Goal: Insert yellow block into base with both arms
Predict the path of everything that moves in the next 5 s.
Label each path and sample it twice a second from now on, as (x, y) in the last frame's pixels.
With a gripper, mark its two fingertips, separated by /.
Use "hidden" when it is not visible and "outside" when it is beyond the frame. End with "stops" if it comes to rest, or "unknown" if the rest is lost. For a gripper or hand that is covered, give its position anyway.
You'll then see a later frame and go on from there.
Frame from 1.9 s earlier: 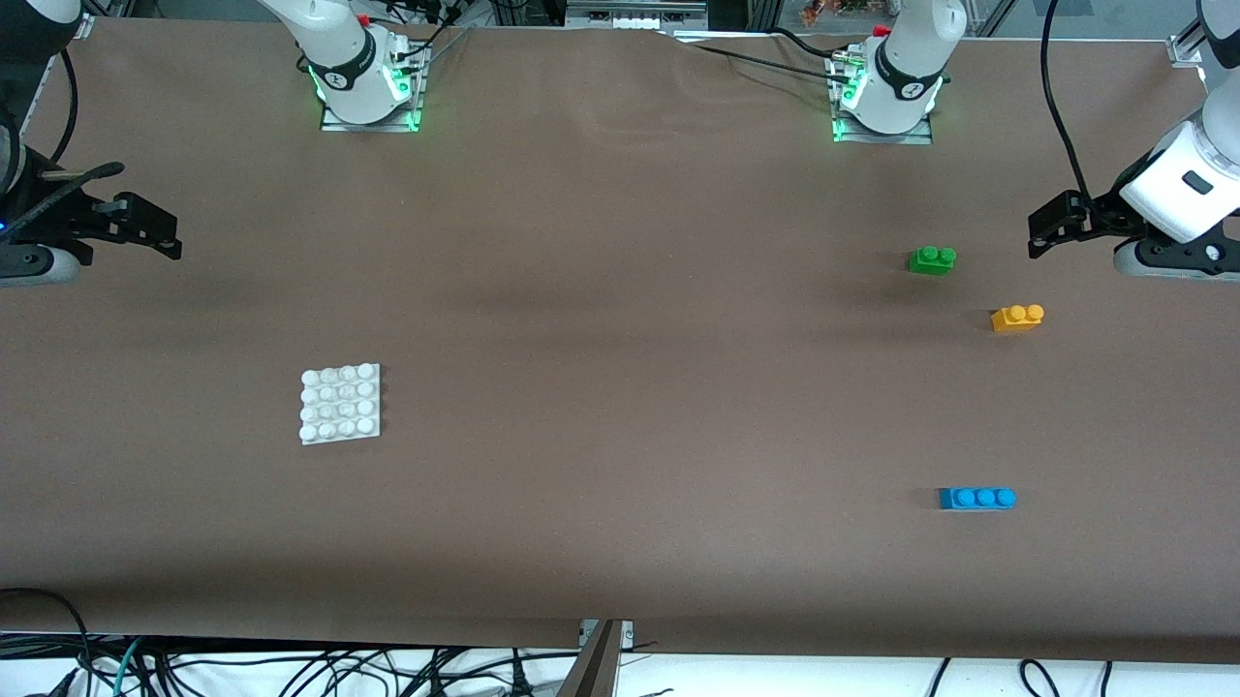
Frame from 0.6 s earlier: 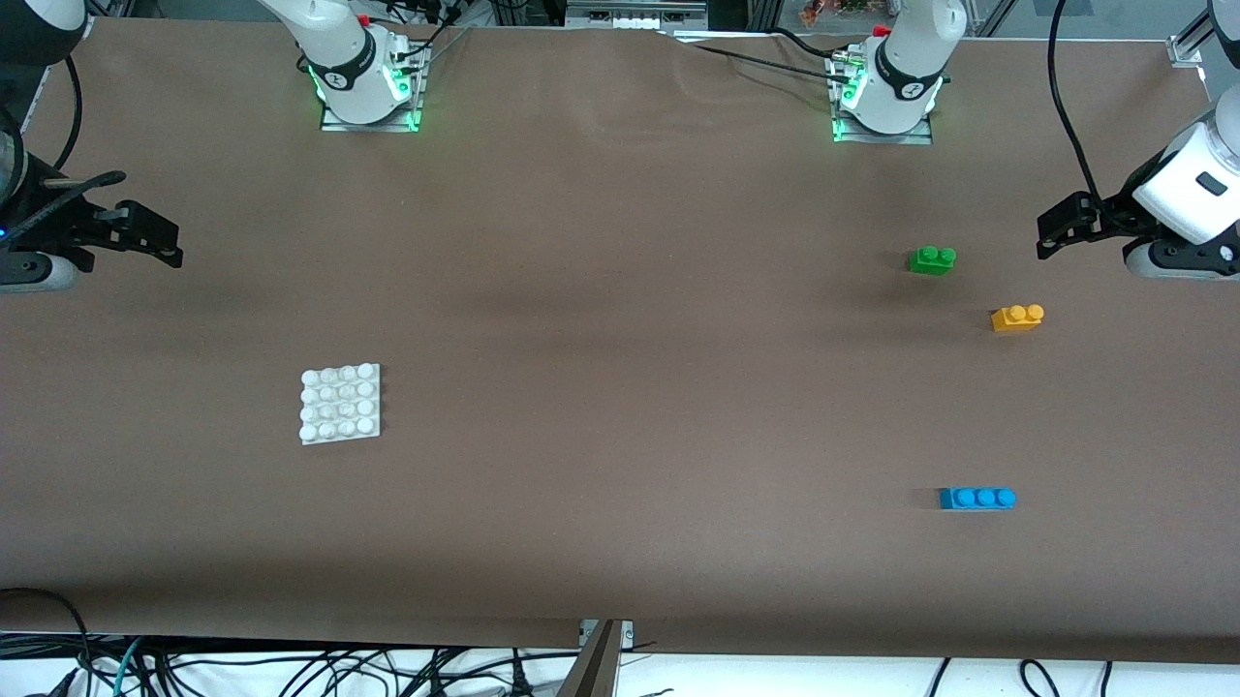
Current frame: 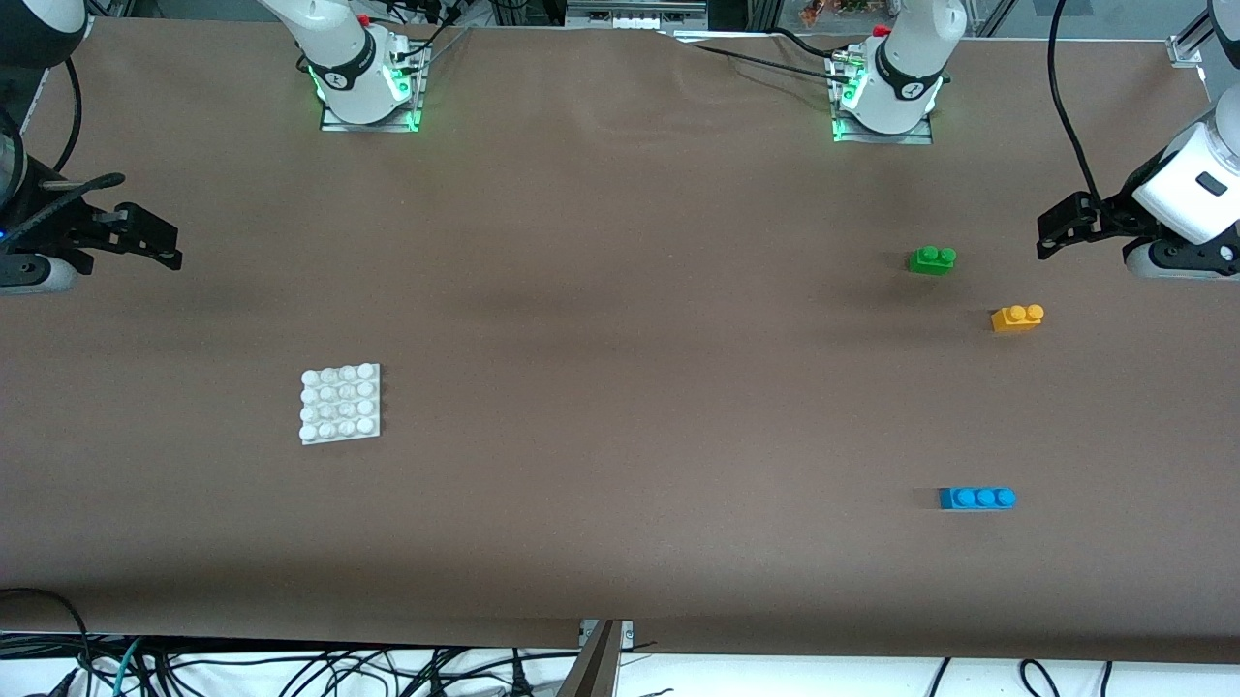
robot's right gripper: (93, 267)/(175, 263) (114, 274)/(193, 268) (113, 269)/(192, 262) (115, 270)/(194, 263) (156, 314)/(227, 308) (223, 374)/(279, 374) (269, 400)/(315, 402) (277, 405)/(322, 407) (286, 406)/(331, 407) stops

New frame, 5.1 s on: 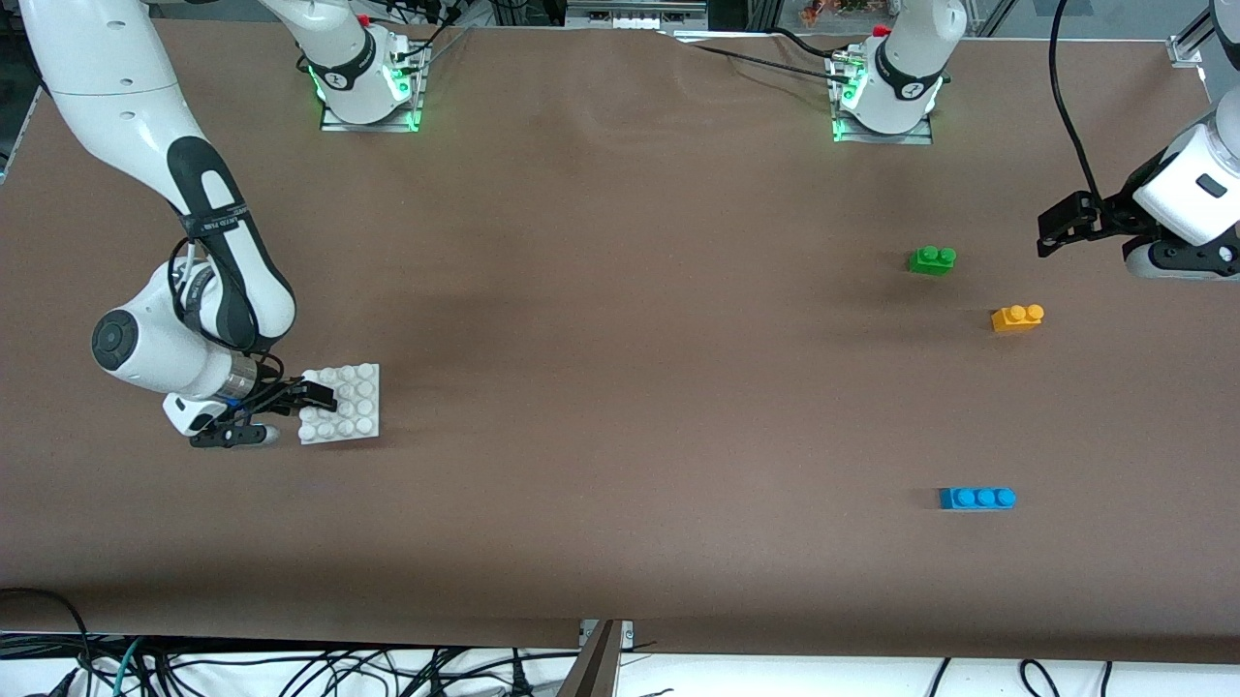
white studded base: (341, 403) (340, 404) (343, 406) (370, 409) (426, 412) (509, 402) (593, 385) (657, 371) (682, 363) stops
robot's left gripper: (1043, 249)/(1122, 252) (1043, 248)/(1121, 251) (1043, 248)/(1121, 251) (1042, 248)/(1121, 251) (1042, 248)/(1121, 251) (1042, 248)/(1121, 251) (1043, 248)/(1121, 251) (1043, 248)/(1121, 250) (1048, 248)/(1126, 250) (1065, 254)/(1142, 253) (1103, 295)/(1173, 290)
robot's right gripper: (288, 410)/(331, 407) (294, 411)/(334, 407) (302, 411)/(335, 408) (328, 416)/(361, 413) (386, 415)/(419, 415) (460, 406)/(493, 407) (553, 383)/(586, 384) (628, 368)/(659, 368) (647, 361)/(675, 358) (640, 370)/(678, 365) (575, 401)/(628, 402)

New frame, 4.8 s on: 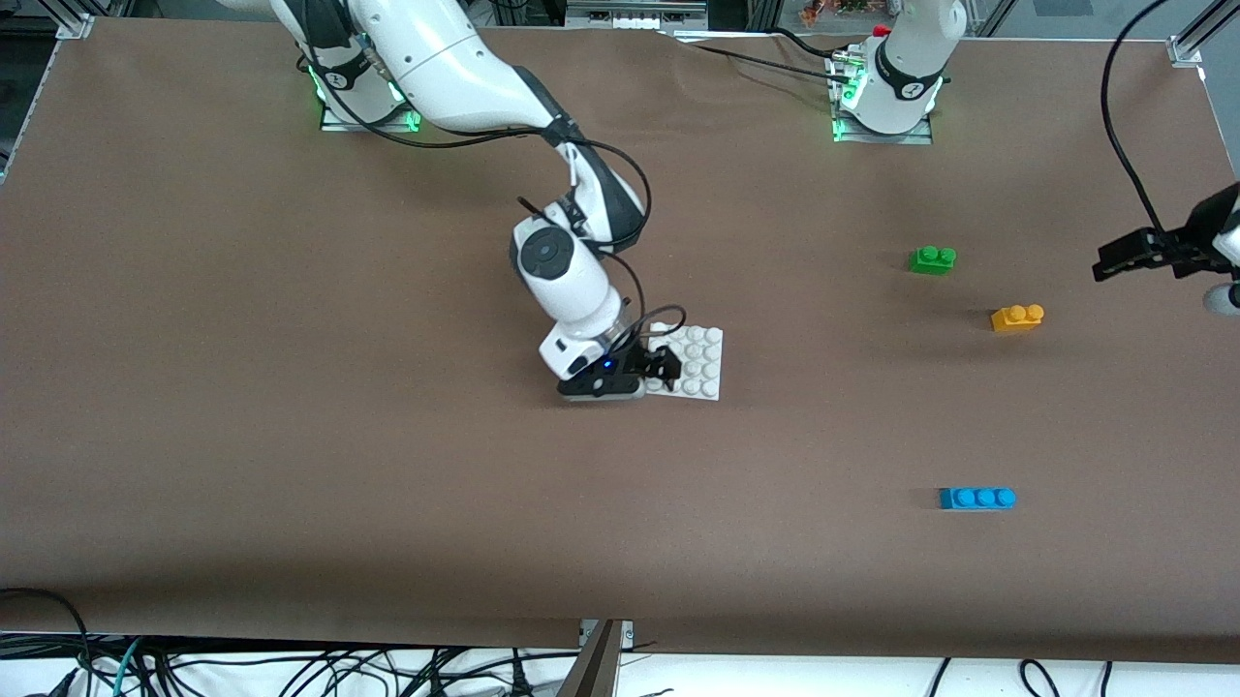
yellow block: (1017, 318) (1017, 318) (1017, 318) (1017, 318) (1017, 318) (1017, 318) (1020, 322) (927, 318) hidden hidden (688, 347)
robot's left gripper: (1098, 273)/(1172, 269) (1083, 318)/(1148, 313) (1038, 322)/(1093, 322) (1010, 319)/(1060, 320) (998, 315)/(1047, 318) (999, 313)/(1037, 321) (1013, 320)/(1051, 330) (927, 315)/(968, 325) (742, 310)/(781, 320) (681, 344)/(717, 350) (666, 342)/(702, 349)
robot's right gripper: (618, 388)/(669, 386) (478, 389)/(535, 391) (237, 292)/(305, 293) (140, 260)/(215, 261) (138, 260)/(213, 261) (121, 258)/(198, 260) stops

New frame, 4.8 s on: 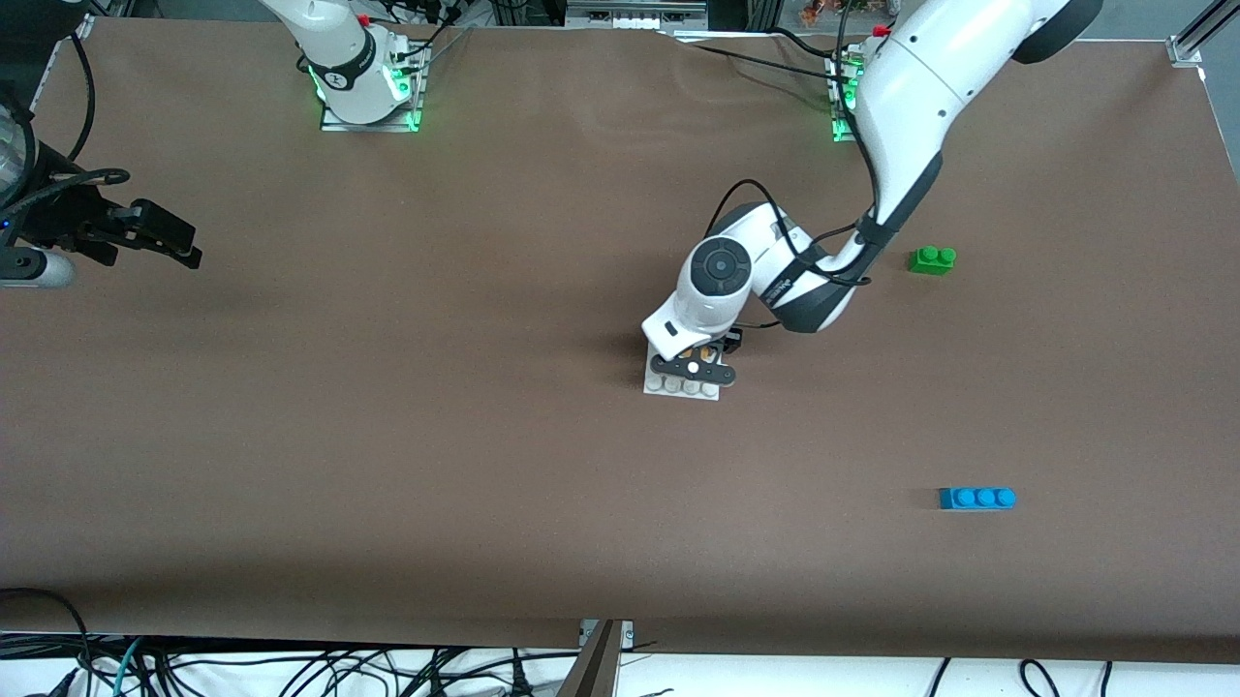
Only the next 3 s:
robot's left gripper: (672, 342)/(707, 348) (666, 343)/(701, 350) (665, 350)/(716, 357) (727, 329)/(790, 328) (901, 315)/(974, 312) (1023, 304)/(1100, 308) (1010, 276)/(1085, 281)

